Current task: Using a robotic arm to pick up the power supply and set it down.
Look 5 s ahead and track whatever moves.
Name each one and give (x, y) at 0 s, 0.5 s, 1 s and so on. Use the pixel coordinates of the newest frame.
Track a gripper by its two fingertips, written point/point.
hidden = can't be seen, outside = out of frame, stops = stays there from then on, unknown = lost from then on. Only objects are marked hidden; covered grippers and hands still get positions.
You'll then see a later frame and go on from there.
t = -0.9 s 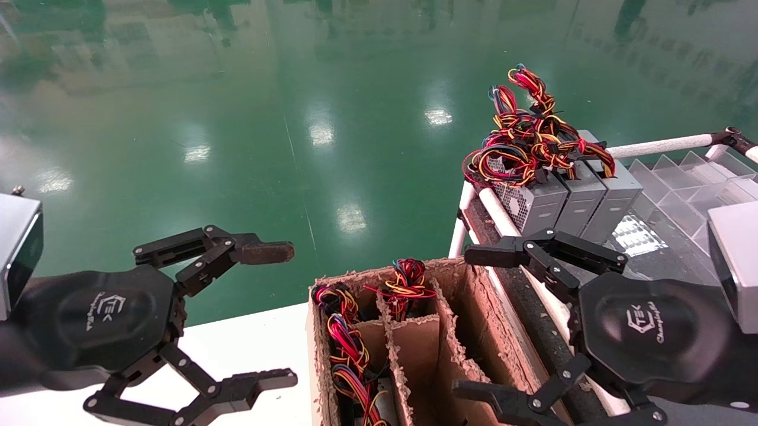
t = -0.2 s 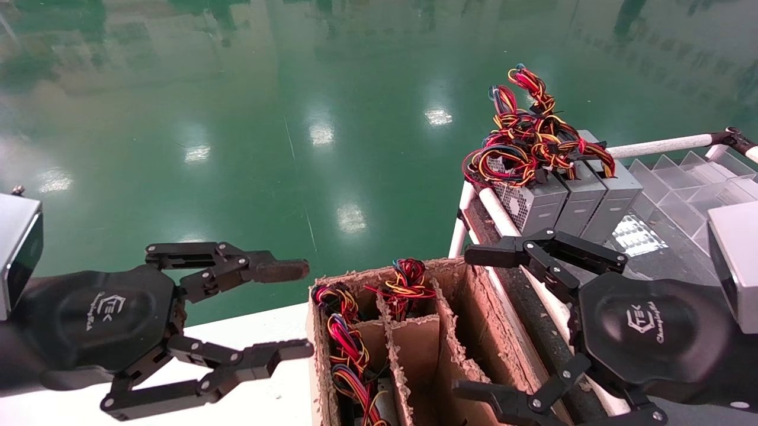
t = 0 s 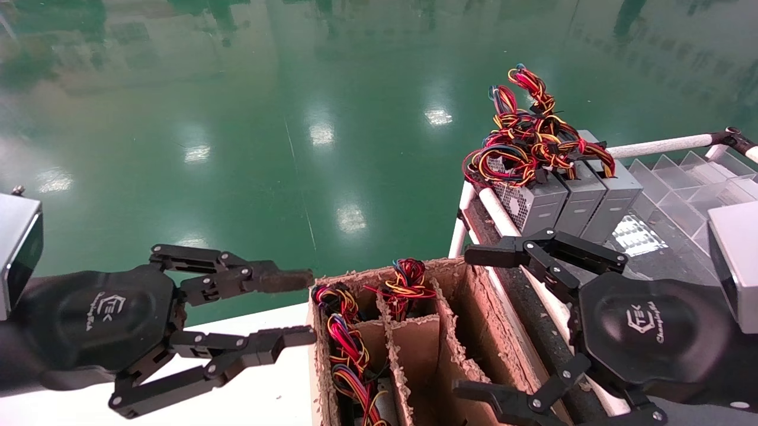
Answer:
robot's left gripper: (308, 345)/(308, 275) (315, 318)/(314, 297) (315, 310)/(315, 304) (315, 318)/(315, 297) (308, 345)/(308, 274) (294, 373)/(296, 256) (288, 382)/(292, 250) stops
robot's right gripper: (457, 386)/(464, 279) (457, 386)/(464, 279) (457, 386)/(464, 279) (458, 384)/(464, 279) (444, 387)/(453, 299) outside/(400, 355) outside/(380, 406) outside/(366, 406) outside/(357, 399) outside/(348, 409) outside/(345, 421)

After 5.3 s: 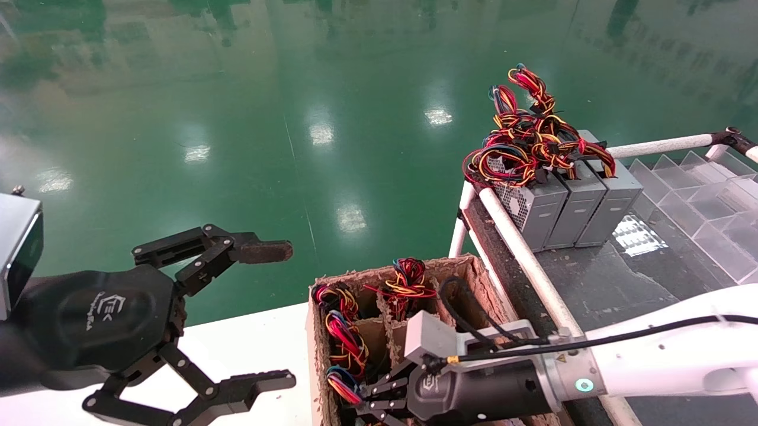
gray power supply with colored cables: (368, 412) (384, 406) (426, 342) (523, 269) (598, 241) (590, 262) (564, 228) stops
robot's right gripper: (344, 422)/(345, 417) (357, 362)/(358, 358) (414, 261)/(415, 257) (537, 167)/(539, 163) (637, 171)/(639, 168) (595, 182)/(597, 179) (555, 153)/(557, 151) (553, 153)/(556, 150) (564, 153)/(574, 143) (573, 142)/(596, 118) (555, 167)/(583, 126)

